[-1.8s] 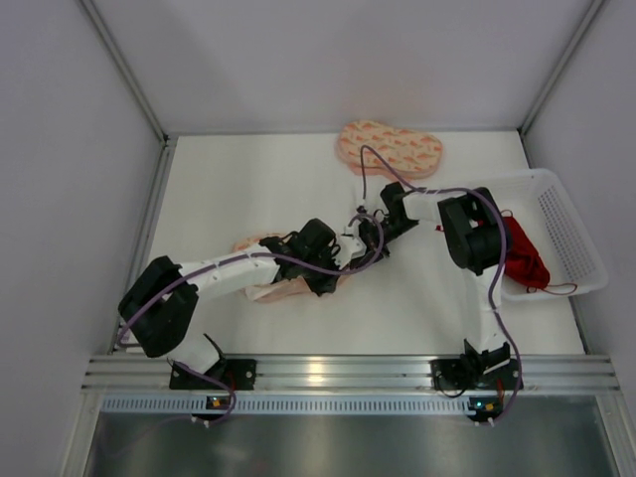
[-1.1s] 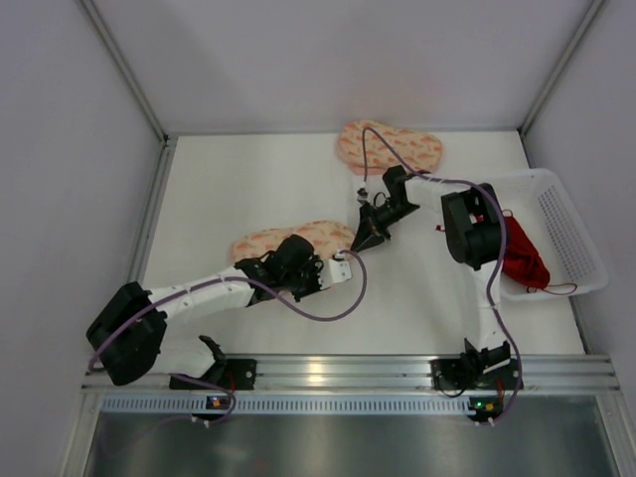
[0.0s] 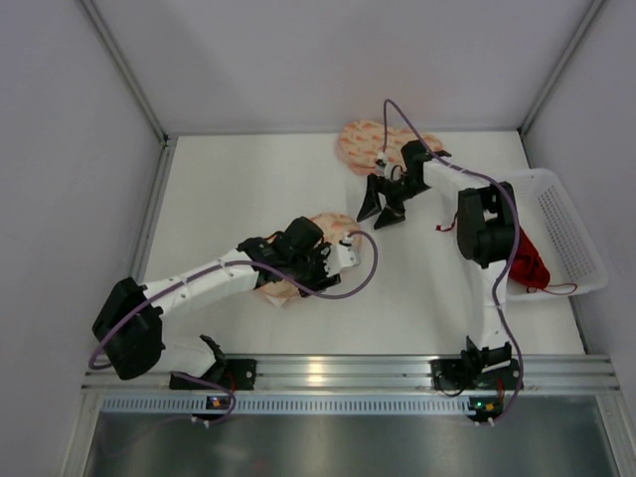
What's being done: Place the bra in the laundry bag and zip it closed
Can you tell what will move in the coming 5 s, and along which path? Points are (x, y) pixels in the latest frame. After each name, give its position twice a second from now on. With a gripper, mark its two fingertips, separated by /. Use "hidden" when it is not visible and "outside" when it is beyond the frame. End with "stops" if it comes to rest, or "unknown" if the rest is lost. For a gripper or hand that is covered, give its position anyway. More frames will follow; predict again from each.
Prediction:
peach patterned laundry bag: (303, 257) (303, 258) (305, 257) (308, 250) (310, 242) (306, 241) (310, 240) (309, 237) stops
robot's left gripper: (320, 274)/(324, 291) (291, 254)/(305, 268) (288, 265)/(303, 271) (302, 250)/(316, 252) (280, 224)/(306, 235) (260, 221)/(288, 241) (285, 255)/(299, 286) (302, 256)/(310, 289) (299, 249)/(308, 281) (297, 244)/(305, 275) (298, 243)/(307, 274)
robot's right gripper: (358, 221)/(374, 228) (365, 253)/(380, 257) (341, 260)/(350, 263) (352, 225)/(367, 233) (335, 257)/(348, 267) (319, 250)/(329, 260) (323, 255)/(324, 255) stops

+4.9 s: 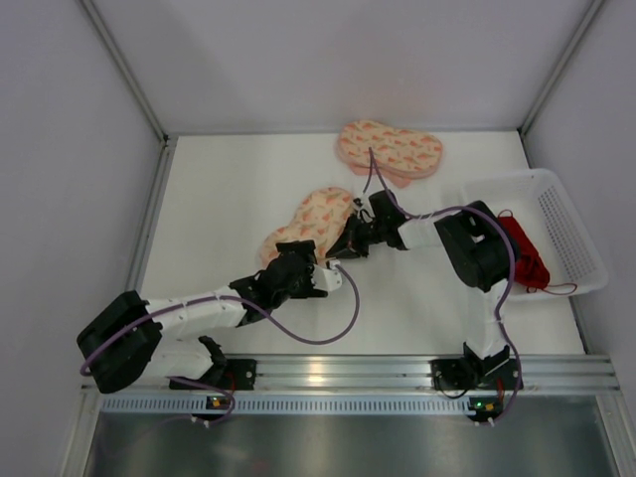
robot's left gripper: (298, 242)/(307, 273) (296, 245)/(306, 277) (300, 246)/(308, 276) (305, 239)/(313, 267) (303, 238)/(314, 265) (300, 249)/(311, 279) (299, 271)/(303, 297) (339, 283)/(332, 297) (345, 289)/(335, 301) (340, 280)/(330, 291) (337, 274)/(328, 284)
robot's right gripper: (327, 257)/(327, 257) (329, 261)/(329, 261) (327, 261)/(327, 261) (322, 258)/(329, 264) (323, 266)/(329, 272) (324, 265)/(324, 265) (324, 264)/(325, 264) (325, 265)/(325, 266) stops

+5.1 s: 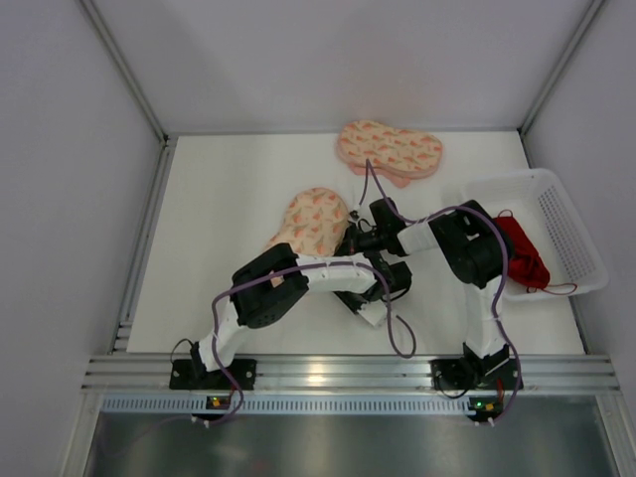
peach patterned laundry bag: (306, 240) (306, 241) (305, 245) (300, 252) (299, 255) (297, 257) (290, 265) (293, 265) (294, 264) stops
robot's left gripper: (336, 275)/(328, 282) (327, 280)/(327, 280) (325, 300)/(325, 300) (323, 310)/(323, 310) (340, 300)/(340, 300) (331, 309)/(331, 309) (321, 321)/(321, 321) (349, 299)/(349, 299) (348, 299)/(348, 299) (334, 304)/(334, 304) (336, 284)/(335, 306)
robot's right gripper: (326, 268)/(326, 268) (327, 269)/(327, 269) (331, 263)/(331, 264) (327, 248)/(336, 256) (341, 270)/(348, 276) (338, 272)/(338, 273) (334, 259)/(342, 263) (351, 267)/(362, 273) (350, 279)/(350, 280) (351, 280)/(351, 280) (353, 275)/(355, 276)

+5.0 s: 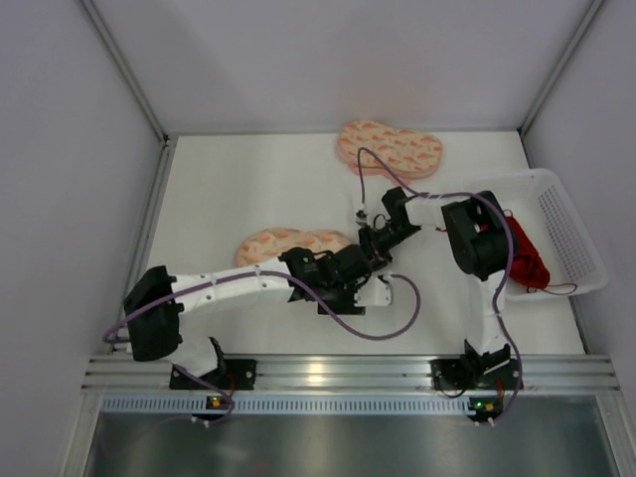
peach patterned laundry bag: (296, 261) (301, 261) (291, 243) (279, 183) (273, 155) stops
peach patterned laundry bag: (390, 151) (390, 151) (390, 151) (390, 151) (390, 151) (390, 151) (388, 154) (383, 170) (370, 235) (363, 248) (363, 248)
robot's left gripper: (335, 284)/(335, 306) (295, 259)/(316, 275) (284, 264)/(308, 269) (268, 188)/(290, 194) (264, 161)/(289, 169) (252, 155)/(281, 166) (253, 210)/(281, 218) (243, 204)/(273, 212) (237, 221)/(268, 229) (232, 224)/(264, 231) (223, 223)/(255, 228)
robot's right gripper: (353, 275)/(356, 276) (359, 238)/(378, 241) (399, 201)/(426, 195) (411, 200)/(437, 197) (423, 180)/(451, 177) (382, 163)/(407, 157) (380, 174)/(403, 165) (387, 193)/(390, 192) (347, 266)/(354, 264) (335, 247)/(345, 239) (331, 254)/(337, 249)

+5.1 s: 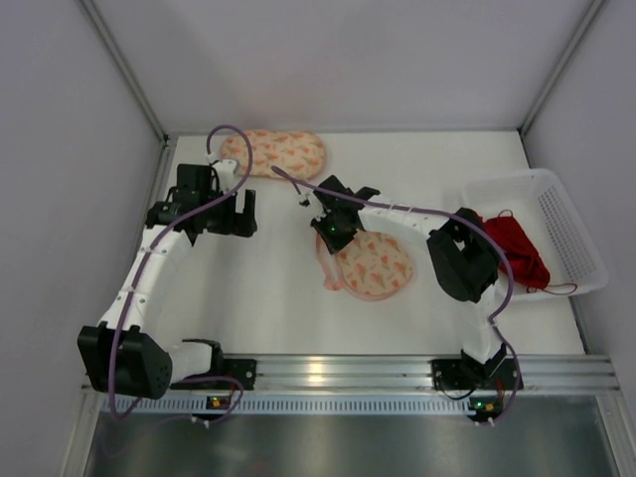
peach patterned laundry bag: (363, 248) (351, 251) (339, 253) (333, 251) (336, 244) (344, 245) (353, 247) (361, 249) stops
red bra: (514, 250) (514, 250) (514, 250) (514, 250) (514, 250) (514, 250) (514, 250) (514, 250) (515, 247) (526, 217) (515, 179)
robot's left gripper: (223, 223)/(255, 227) (222, 223)/(254, 228) (244, 236)/(269, 240) (249, 240)/(272, 244) (254, 243)/(274, 246) (280, 248)/(290, 251) (285, 239)/(306, 245) (281, 225)/(302, 235) (274, 224)/(296, 235) (273, 208)/(298, 221) (281, 179)/(305, 197)
robot's right gripper: (331, 252)/(333, 251) (309, 243)/(309, 243) (370, 203)/(370, 203) (376, 204)/(376, 204) (370, 172)/(383, 164) (384, 202)/(410, 189) (494, 187)/(524, 179) (497, 237)/(515, 229) (499, 235)/(499, 235) (537, 181)/(537, 181) (527, 134)/(527, 134)

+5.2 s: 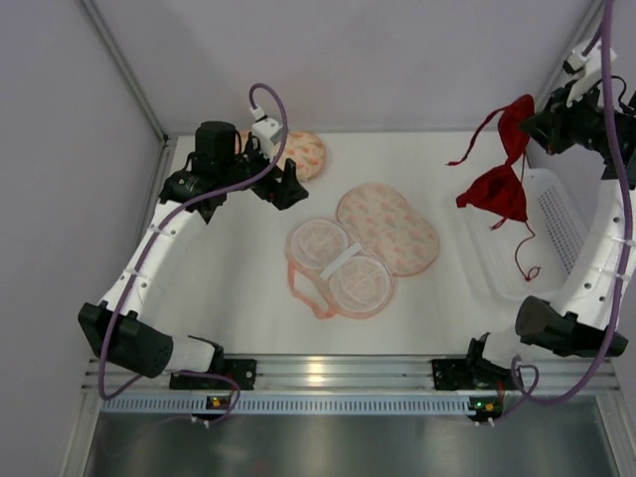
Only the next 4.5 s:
red bra: (503, 170) (437, 159) (409, 173) (392, 200) (380, 218) (361, 234) (336, 234) stops
robot's left gripper: (284, 174)/(307, 193) (315, 181)/(335, 205) (349, 197)/(368, 222) (349, 152)/(369, 183) (355, 148)/(372, 182) (349, 180)/(349, 180) (281, 179)/(281, 179) (285, 199)/(285, 199) stops
robot's right gripper: (520, 123)/(520, 123) (458, 111)/(458, 111) (421, 128)/(421, 128) (397, 164)/(398, 164) (383, 181)/(383, 181) (359, 197)/(359, 197) (347, 194)/(354, 189) (347, 263)/(351, 252) (345, 276)/(351, 263) (335, 255)/(342, 238)

